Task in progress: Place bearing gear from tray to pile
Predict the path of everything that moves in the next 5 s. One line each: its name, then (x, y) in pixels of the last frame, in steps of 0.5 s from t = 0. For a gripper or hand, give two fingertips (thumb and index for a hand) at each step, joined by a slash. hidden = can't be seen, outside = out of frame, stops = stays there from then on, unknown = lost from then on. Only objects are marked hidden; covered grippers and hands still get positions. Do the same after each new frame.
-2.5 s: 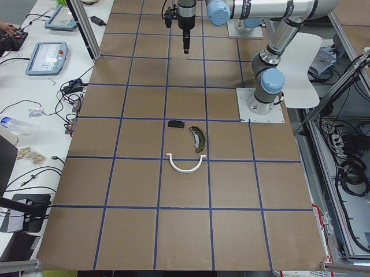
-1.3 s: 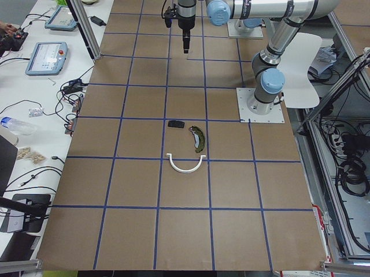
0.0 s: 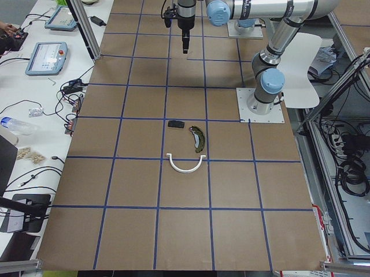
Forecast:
robot's right gripper: outside outside outside outside outside outside outside outside outside outside (172, 16)/(173, 15)

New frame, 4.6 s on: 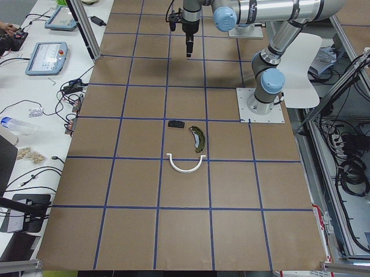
robot's left gripper: (189, 58)/(188, 46) (189, 59)/(189, 47) (189, 61)/(189, 49) (187, 64)/(186, 52) (183, 65)/(183, 54) (180, 62)/(180, 51) (177, 59)/(179, 49) (177, 62)/(179, 52) (179, 63)/(181, 54) (181, 64)/(182, 56) (182, 63)/(183, 59)
robot's right gripper: outside (173, 21)/(173, 19) (180, 51)/(181, 49) (180, 59)/(181, 56) (171, 44)/(173, 38) (164, 17)/(166, 11) outside outside outside outside outside

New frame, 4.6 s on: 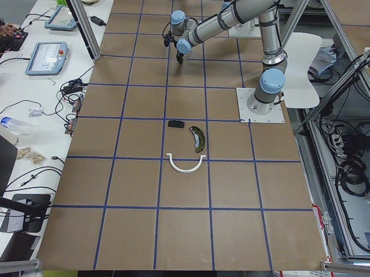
small black bearing gear: (181, 60) (177, 59) (172, 58) (168, 61) (167, 81) (165, 101) (165, 117) (170, 129) (173, 133) (176, 135) (180, 137)
small black bearing gear: hidden hidden hidden hidden hidden hidden hidden (173, 27) (175, 37) (177, 51) (180, 65)
robot's left gripper: (181, 64)/(182, 57) (182, 63)/(183, 60) (180, 61)/(181, 58) (167, 61)/(168, 58) (160, 77)/(161, 74) (163, 100)/(164, 97) (170, 121)/(171, 118) (173, 133)/(175, 129) (175, 135)/(176, 131) (178, 136)/(179, 133) (179, 138)/(181, 134)
robot's right gripper: outside outside outside outside outside outside outside (174, 20)/(175, 19) (177, 46)/(179, 44) (180, 56)/(182, 54) (175, 56)/(183, 50)

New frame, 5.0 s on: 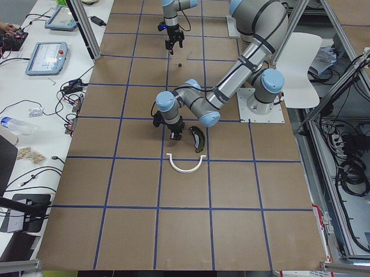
robot's left gripper: (179, 138)/(181, 134) (175, 138)/(179, 127) (160, 109)/(163, 99) (160, 80)/(163, 69) (167, 68)/(171, 58) (173, 67)/(177, 57) (178, 70)/(182, 61) (180, 71)/(183, 62) (180, 70)/(183, 64) (180, 68)/(181, 65) (174, 69)/(174, 66)
robot's right gripper: (175, 56)/(183, 50) (162, 33)/(169, 27) (164, 4)/outside outside outside outside outside stops

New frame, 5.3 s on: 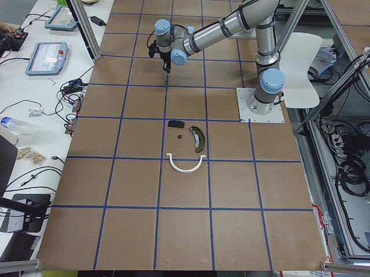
small black bearing gear: (168, 70) (167, 94) (166, 118) (168, 135) (173, 142) (174, 143) (177, 142) stops
human hand: (12, 32)/(17, 30) (8, 30)/(13, 28) (5, 28)/(9, 26) (3, 27)/(7, 25) outside outside outside outside outside outside outside
robot's left gripper: (167, 76)/(167, 73) (159, 96)/(160, 93) (166, 124)/(167, 120) (174, 139)/(175, 135) (177, 141)/(178, 137) (178, 142)/(179, 138) (179, 143)/(180, 140) (179, 146)/(181, 135) (173, 140)/(176, 127) (166, 113)/(167, 100) (167, 76)/(168, 63)

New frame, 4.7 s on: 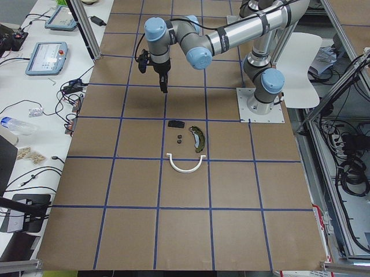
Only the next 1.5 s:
robot's left gripper: (166, 95)/(166, 81) (171, 62)/(172, 50) (179, 53)/(178, 41) (180, 50)/(181, 39)

